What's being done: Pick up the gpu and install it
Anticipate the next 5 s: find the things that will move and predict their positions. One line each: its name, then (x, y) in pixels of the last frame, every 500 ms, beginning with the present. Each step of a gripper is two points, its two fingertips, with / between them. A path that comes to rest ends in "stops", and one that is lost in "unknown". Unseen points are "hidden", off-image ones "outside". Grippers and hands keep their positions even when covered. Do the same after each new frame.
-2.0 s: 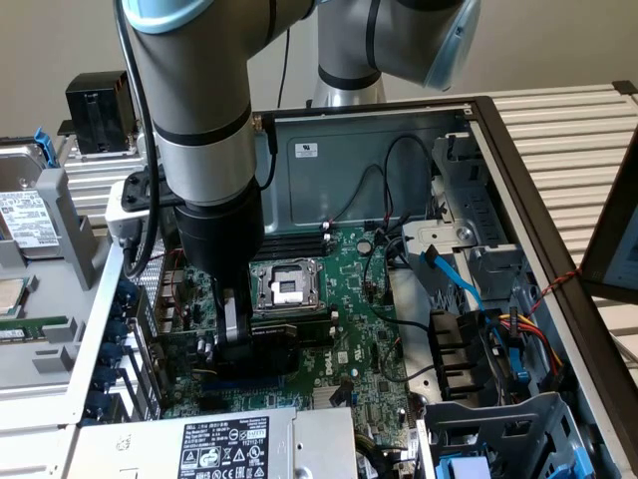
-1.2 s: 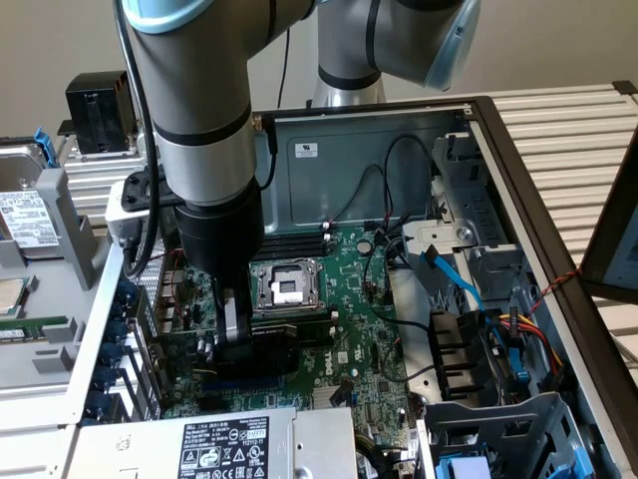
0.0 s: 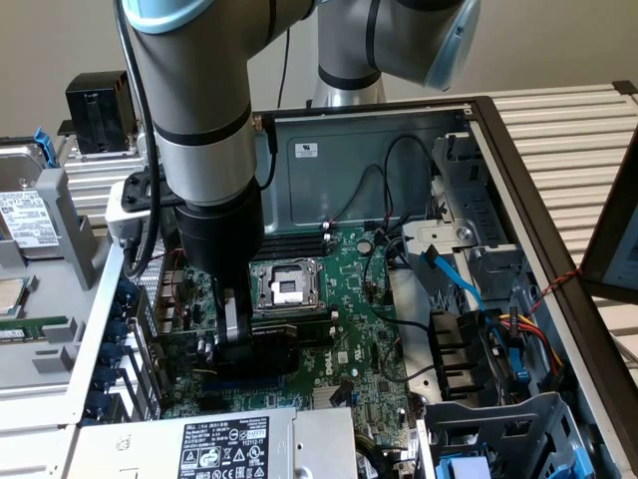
gripper: (260, 371)/(260, 385) (260, 370)/(260, 386) (260, 370)/(260, 386) (260, 363)/(260, 391) (260, 361)/(259, 388) (258, 355)/(258, 382) (255, 343)/(255, 370) (252, 327)/(251, 354) (248, 313)/(247, 340) stops

